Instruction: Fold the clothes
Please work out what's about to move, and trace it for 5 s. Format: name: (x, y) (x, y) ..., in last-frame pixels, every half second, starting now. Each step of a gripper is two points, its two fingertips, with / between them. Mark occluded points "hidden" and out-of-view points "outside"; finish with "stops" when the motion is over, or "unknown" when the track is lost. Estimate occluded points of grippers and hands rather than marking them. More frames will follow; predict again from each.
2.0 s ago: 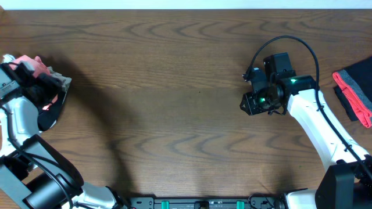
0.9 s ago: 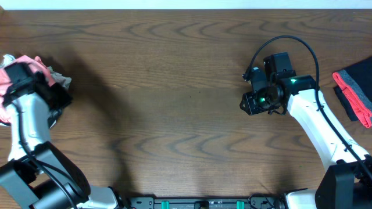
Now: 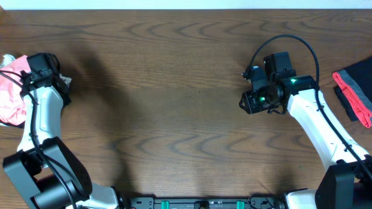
robot's left gripper: (41, 110)/(47, 106) (38, 113)/(45, 110) (42, 96)/(48, 93) (52, 90)/(61, 85) (67, 70)/(78, 65) (23, 82)/(33, 74) (28, 88)/(36, 80) (12, 69)/(36, 52) (58, 75)/(86, 63) (56, 94)/(89, 84) (76, 134)/(107, 124)
robot's right gripper: (240, 104)/(248, 102) (240, 104)/(248, 102) (240, 105)/(248, 102) (240, 104)/(248, 102) (240, 104)/(248, 102) (240, 104)/(248, 102) (240, 104)/(248, 102) (234, 88)/(258, 82) (262, 65)/(289, 65) (276, 74)/(307, 75) (277, 119)/(310, 118)

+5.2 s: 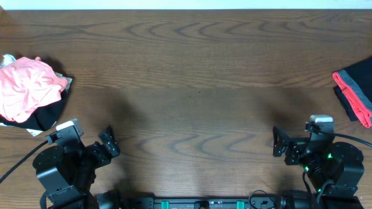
robot's left gripper: (78, 138)/(109, 128) (78, 138)/(109, 128) (78, 138)/(109, 128) (78, 138)/(109, 128) (78, 138)/(109, 128) (85, 137)/(117, 130) (86, 141)/(117, 134) (97, 125)/(127, 124) (98, 116)/(129, 118) (101, 117)/(132, 119) (101, 117)/(132, 119)
robot's right gripper: (275, 127)/(307, 126) (271, 143)/(302, 144) (270, 133)/(302, 130) (268, 119)/(300, 113) stops

